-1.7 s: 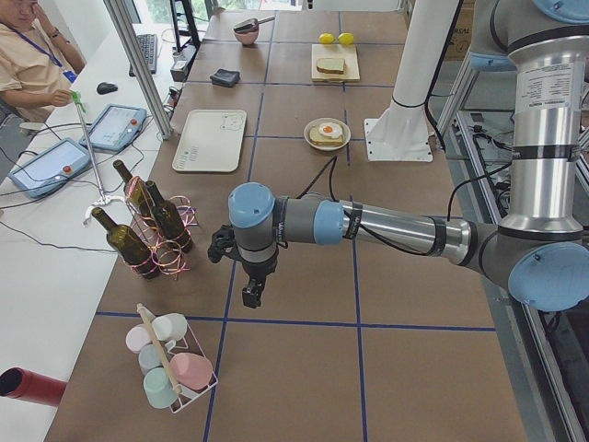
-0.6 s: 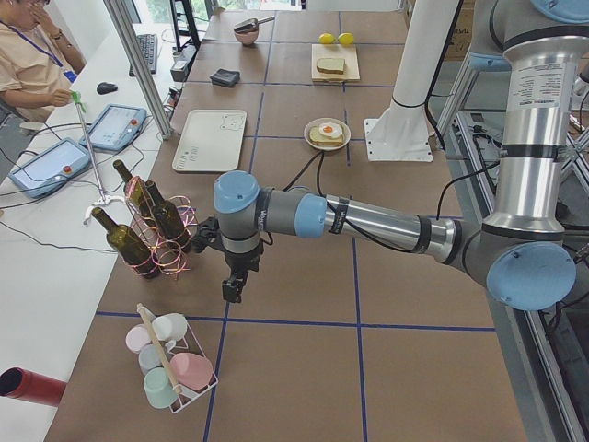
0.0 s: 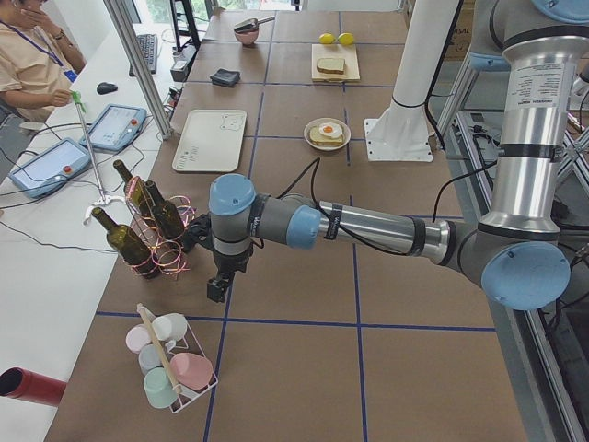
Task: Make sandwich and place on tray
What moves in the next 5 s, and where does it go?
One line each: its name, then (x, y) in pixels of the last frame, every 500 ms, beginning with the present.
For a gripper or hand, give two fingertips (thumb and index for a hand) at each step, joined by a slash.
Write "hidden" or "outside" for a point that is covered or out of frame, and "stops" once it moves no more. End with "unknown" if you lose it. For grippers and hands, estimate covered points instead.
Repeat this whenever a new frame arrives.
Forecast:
bread slice: (330, 65) (330, 65) (330, 65) (330, 65) (330, 65) (330, 65) (330, 65) (330, 65) (331, 66) (330, 69) (318, 84)
hand on the right: (72, 92)/(74, 97) (72, 92)/(74, 97) (72, 92)/(74, 97) (72, 92)/(74, 97) (72, 92)/(74, 97) (72, 90)/(74, 94) (75, 72)/(79, 76) (79, 54)/(84, 58) (82, 48)/(88, 52) stops
hand on the left: (26, 16)/(21, 10) (27, 16)/(22, 10) (28, 16)/(24, 9) (30, 16)/(25, 9) (30, 17)/(25, 10) (30, 19)/(25, 11) (30, 21)/(24, 17) (30, 24)/(22, 23) stops
robot's left gripper: (221, 299)/(240, 272) (247, 299)/(264, 270) (247, 295)/(263, 266) (244, 292)/(260, 264) (241, 291)/(259, 262) stops
robot's right gripper: (299, 15)/(299, 8) (298, 18)/(297, 12) (307, 36)/(308, 31) (321, 52)/(322, 47) (323, 57)/(324, 52) (327, 64)/(328, 61) (329, 65)/(329, 62) (329, 65)/(329, 63) (330, 64)/(330, 64) (329, 66)/(329, 66) (316, 80)/(316, 80)

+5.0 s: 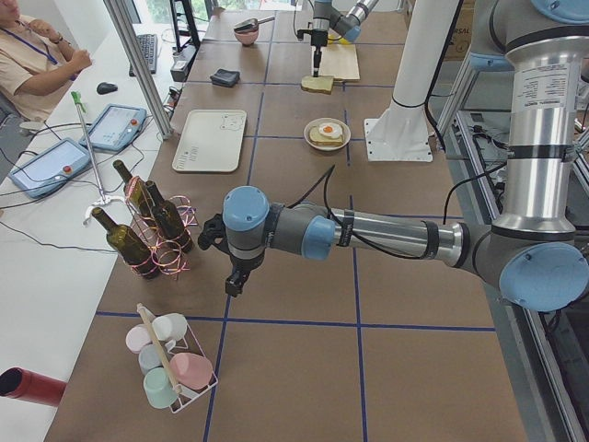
bread slice: (318, 84) (321, 99) (324, 113) (327, 126) stops
hand on the left: (28, 26)/(19, 22) (28, 24)/(20, 21) (28, 23)/(21, 21) (28, 21)/(24, 18) (32, 14)/(35, 2) (32, 14)/(34, 2) (32, 15)/(33, 4) (30, 19)/(27, 11) (27, 23)/(23, 20) stops
robot's left gripper: (239, 290)/(257, 262) (239, 290)/(257, 262) (239, 291)/(257, 263) (239, 292)/(257, 263) (239, 292)/(257, 264) (236, 287)/(255, 259) (227, 277)/(248, 252) (231, 249)/(253, 227) (258, 207)/(270, 184) (288, 177)/(294, 155) (306, 160)/(308, 139)
robot's right gripper: (316, 80)/(316, 80) (318, 103)/(318, 103) (324, 118)/(324, 118) (325, 122)/(325, 122) (326, 121)/(325, 121) (312, 111)/(313, 108) (290, 88)/(290, 81) (288, 55)/(286, 48) (297, 33)/(295, 26) (305, 25)/(304, 19) (311, 15)/(310, 8)

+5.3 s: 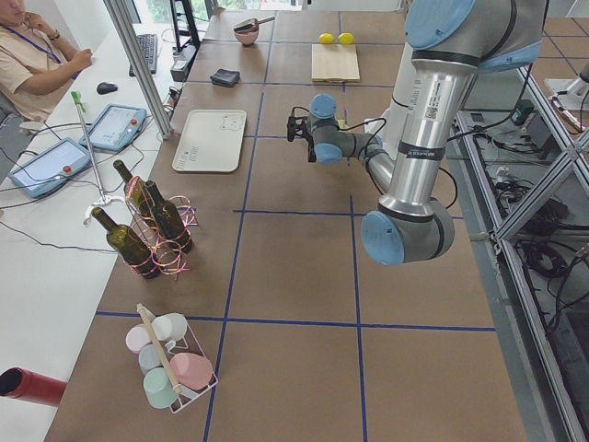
bread slice: (328, 129) (328, 129) (328, 129) (328, 129) (328, 128) (328, 128) (303, 122) (275, 115) hidden hidden hidden
round white plate: (327, 134) (327, 134) (327, 134) (327, 134) (328, 134) (328, 134) (304, 128) (275, 121) (246, 119) (217, 120) (213, 126)
robot's left gripper: (310, 159)/(311, 139) (318, 158)/(319, 140) (323, 157)/(323, 140) (325, 153)/(325, 145) (326, 153)/(327, 149) (327, 149)/(327, 148) (318, 144)/(318, 143) (280, 138)/(280, 137) (240, 132)/(240, 131) (220, 137)/(220, 136) (212, 145)/(212, 144)

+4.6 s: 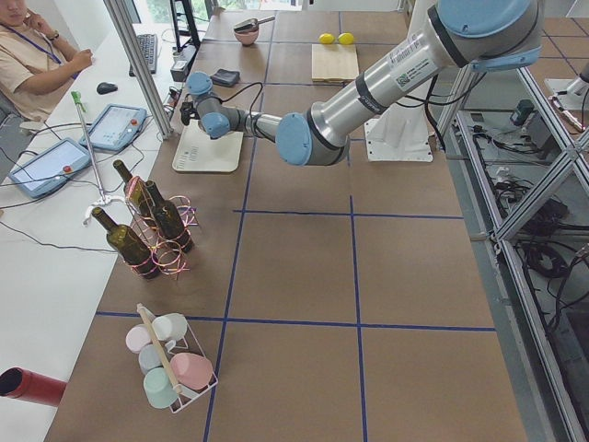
round white plate: (213, 121) (213, 126) (213, 132) (214, 137) stops
hand on the left: (27, 20)/(26, 11) (27, 21)/(25, 14) (27, 22)/(24, 16) (27, 23)/(23, 19) (27, 24)/(22, 19) (31, 23)/(26, 16) (34, 22)/(30, 14) (38, 21)/(33, 11) stops
robot's left gripper: (218, 139)/(218, 139) (212, 146)/(212, 143) (212, 147)/(214, 134) (219, 137)/(222, 118) (244, 154)/(251, 134) (241, 227)/(256, 206) (254, 299)/(263, 270) (261, 310)/(268, 278) (265, 318)/(270, 287) (265, 317)/(270, 286) (268, 314)/(273, 283)

